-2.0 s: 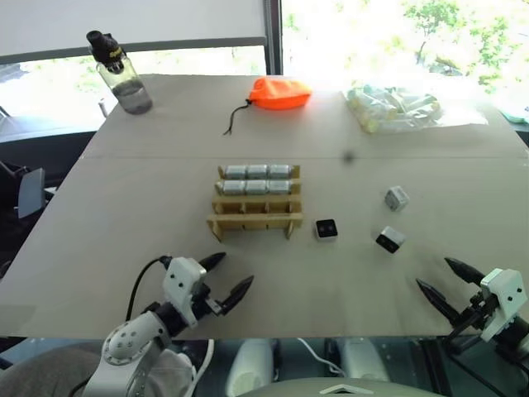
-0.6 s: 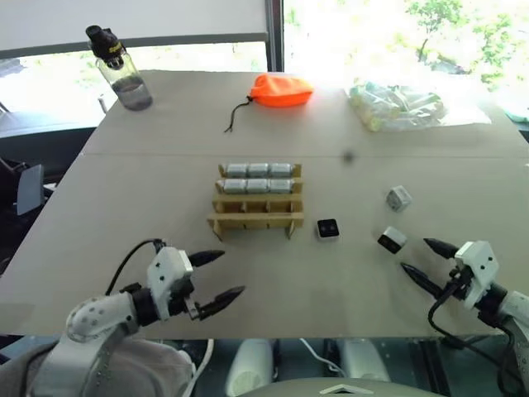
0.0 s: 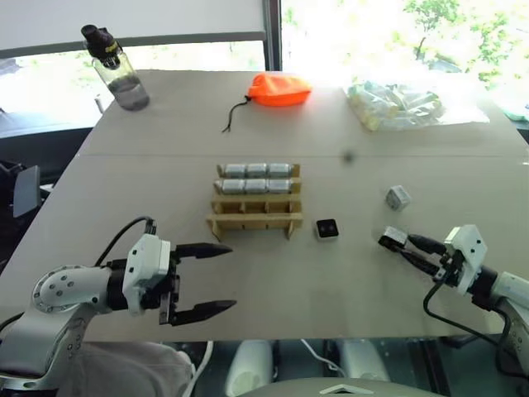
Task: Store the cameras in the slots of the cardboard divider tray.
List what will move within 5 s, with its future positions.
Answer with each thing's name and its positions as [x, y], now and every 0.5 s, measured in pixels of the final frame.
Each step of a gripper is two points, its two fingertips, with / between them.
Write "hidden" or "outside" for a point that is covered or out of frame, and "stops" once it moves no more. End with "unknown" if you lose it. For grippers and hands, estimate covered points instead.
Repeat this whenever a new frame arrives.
small silver and black camera: [393, 239] [379, 225] [244, 179] [218, 203] [217, 208] [220, 211] [227, 208] [224, 208] [224, 208] [224, 208] hidden
small silver and black camera: [326, 230] [325, 230] [325, 230] [320, 229] [320, 229] [320, 229] [324, 229] [321, 229] [319, 229] [322, 227] [302, 208]
left gripper: [233, 250]/[237, 302] [226, 250]/[231, 300] [163, 233]/[181, 274] [145, 241]/[169, 279] [146, 238]/[170, 276] [150, 235]/[172, 274] [180, 217]/[195, 257] [203, 203]/[208, 243] [189, 208]/[193, 248] [186, 210]/[191, 251] [209, 193]/[215, 231]
right gripper: [393, 246]/[400, 235] [379, 232]/[385, 223] [246, 187]/[251, 173] [225, 208]/[228, 197] [222, 213]/[226, 201] [223, 208]/[223, 175] [303, 214]/[319, 187] [321, 248]/[354, 227] [298, 242]/[332, 225] [312, 230]/[333, 223] [297, 215]/[306, 199]

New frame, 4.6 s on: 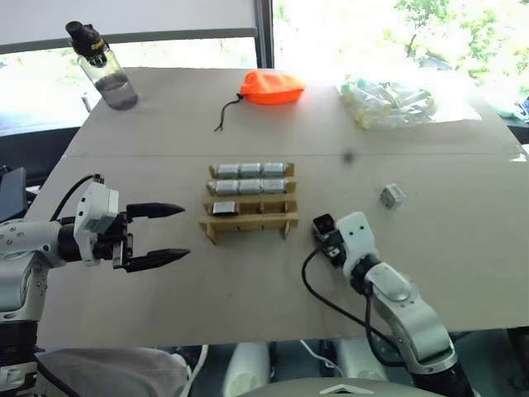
small silver and black camera: [324, 226] [297, 204] [272, 189] [267, 191] [262, 194] [262, 196] [259, 187] [253, 202] [253, 202] [255, 203] [256, 204]
left gripper: [185, 209]/[190, 251] [215, 189]/[222, 226] [244, 177]/[250, 208] [252, 183]/[257, 204] [261, 188]/[263, 199] [263, 190]/[264, 200] [258, 178]/[261, 192] [249, 193]/[254, 208] [249, 193]/[254, 208] [251, 194]/[255, 208] [246, 184]/[252, 213]
right gripper: [313, 229]/[335, 222] [293, 212]/[299, 194] [274, 199]/[267, 172] [269, 201]/[261, 175] [264, 202]/[255, 177] [273, 211]/[259, 175] [320, 237]/[325, 193] [361, 281]/[377, 241] [380, 295]/[391, 252] [379, 289]/[393, 247] [382, 259]/[400, 228]

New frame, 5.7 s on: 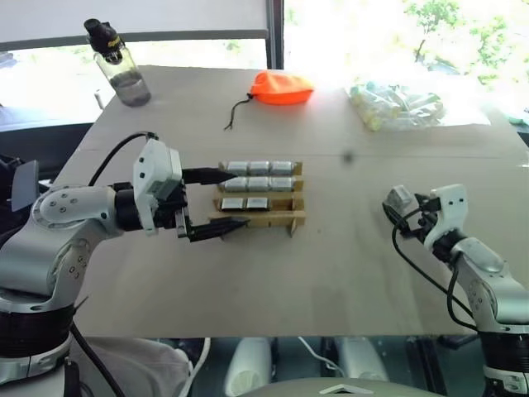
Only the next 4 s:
small silver camera: [399, 198] [361, 198] [314, 198] [284, 200] [280, 202] [277, 205] stops
left gripper: [237, 175]/[250, 220] [222, 183]/[240, 226] [204, 195]/[228, 234] [189, 210]/[216, 247] [186, 215]/[214, 253] [183, 220]/[212, 258] [189, 223]/[217, 258] [200, 223]/[228, 255] [210, 227]/[238, 257]
right gripper: [386, 204]/[412, 194] [354, 203]/[371, 191] [314, 202]/[321, 188] [289, 204]/[291, 187] [285, 210]/[286, 186] [282, 215]/[281, 185] [302, 226]/[302, 191] [349, 238]/[363, 207] [377, 251]/[397, 221]

